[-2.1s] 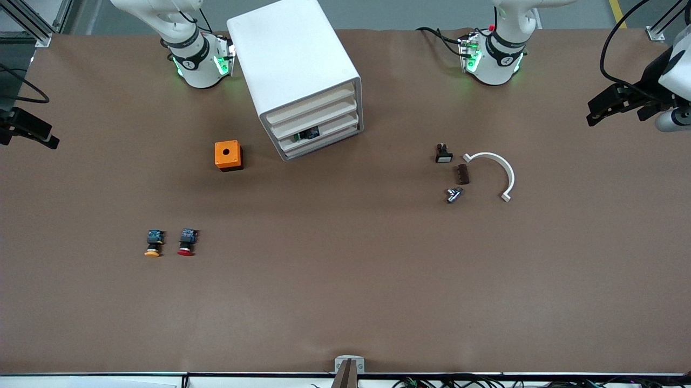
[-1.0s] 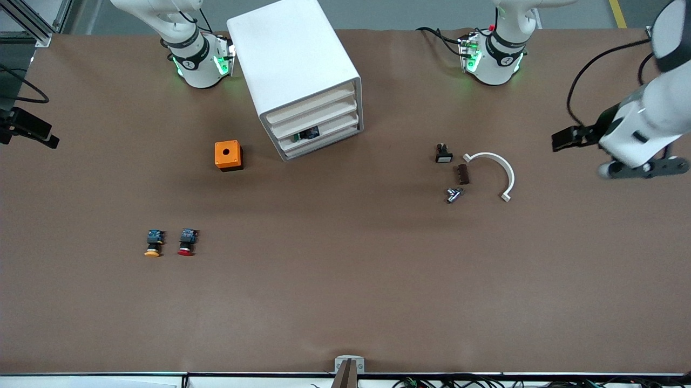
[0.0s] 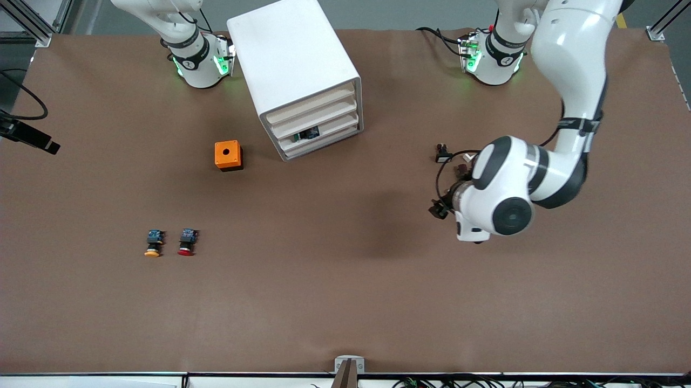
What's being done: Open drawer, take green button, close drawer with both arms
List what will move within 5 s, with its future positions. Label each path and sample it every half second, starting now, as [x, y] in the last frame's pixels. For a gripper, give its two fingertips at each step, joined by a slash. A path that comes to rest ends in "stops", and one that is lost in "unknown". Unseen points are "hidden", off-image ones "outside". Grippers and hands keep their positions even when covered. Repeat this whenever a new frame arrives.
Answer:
green push button: [307, 135] [307, 135] [307, 135] [307, 135] [307, 135] [307, 136] [315, 150] [325, 168] stops
white drawer: [306, 110] [306, 110] [306, 110] [306, 110] [306, 110] [306, 111] [314, 125] [324, 143] stops
robot's left gripper: [435, 201]/[458, 178] [392, 183]/[401, 155] [369, 167]/[368, 142] [349, 148]/[341, 132] [339, 136]/[333, 124] [333, 126]/[332, 123] [343, 145]/[342, 142] [353, 162]/[352, 156] [362, 177]/[360, 156] [379, 194]/[376, 169] [377, 199]/[380, 170]
robot's right gripper: [18, 136]/[56, 150] [60, 132]/[86, 157] [109, 141]/[131, 169] [142, 147]/[160, 177] [174, 155]/[189, 187] [194, 160]/[208, 193] [226, 169]/[237, 201] [272, 171]/[283, 202] [301, 161]/[313, 188] [313, 157]/[324, 181] [324, 154]/[335, 177]

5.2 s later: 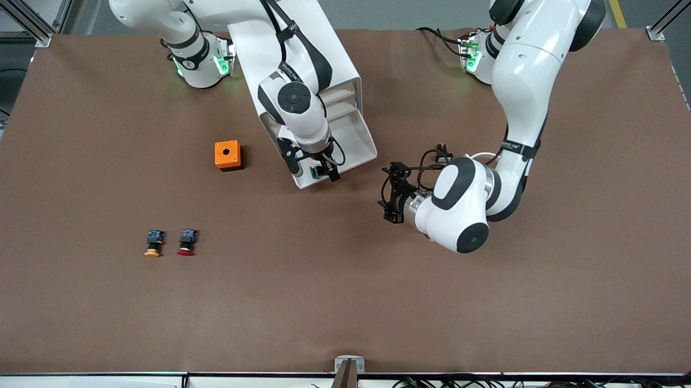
green push button: [325, 168] [325, 168] [325, 168] [323, 170] [292, 184] [239, 214] [230, 224] [224, 232] [220, 238] stops
white drawer: [324, 143] [324, 143] [324, 143] [324, 143] [324, 143] [324, 143] [317, 132] [310, 119] [306, 110] stops
robot's left gripper: [379, 200]/[383, 170] [385, 200]/[390, 169] [382, 198]/[396, 168] [386, 205]/[409, 181] [374, 209]/[402, 196] [357, 204]/[384, 193] [336, 179]/[362, 169] [319, 156]/[344, 147] [309, 140]/[334, 131] [315, 154]/[341, 144] [383, 202]/[412, 187]
robot's right gripper: [323, 154]/[335, 177] [324, 157]/[334, 176] [326, 160]/[333, 173] [328, 163]/[334, 172] [297, 173]/[305, 183] [239, 203]/[251, 210] [203, 226]/[216, 227] [212, 237]/[224, 237] [214, 233]/[226, 232] [206, 236]/[225, 235] [158, 244]/[188, 246]

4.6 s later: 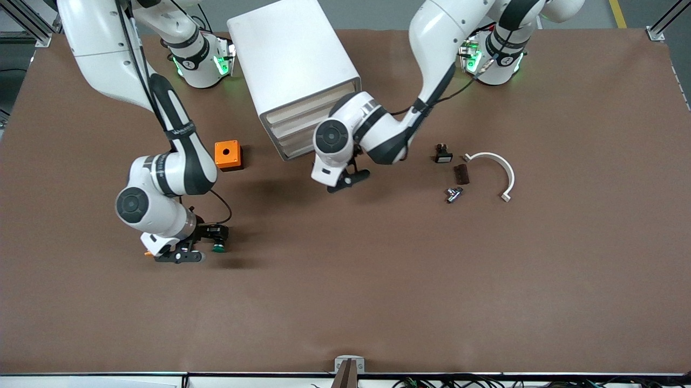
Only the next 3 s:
robot's left gripper: [326, 169]/[352, 158] [398, 206]/[429, 192] [461, 208]/[498, 194] [529, 192]/[573, 180] [590, 165]/[637, 155] [605, 139]/[655, 129] [604, 131]/[652, 124]
robot's right gripper: [199, 238]/[222, 238] [146, 244]/[177, 246] [85, 217]/[123, 220] [55, 181]/[93, 189] [33, 153]/[74, 162] [26, 142]/[68, 152] [26, 142]/[69, 151]

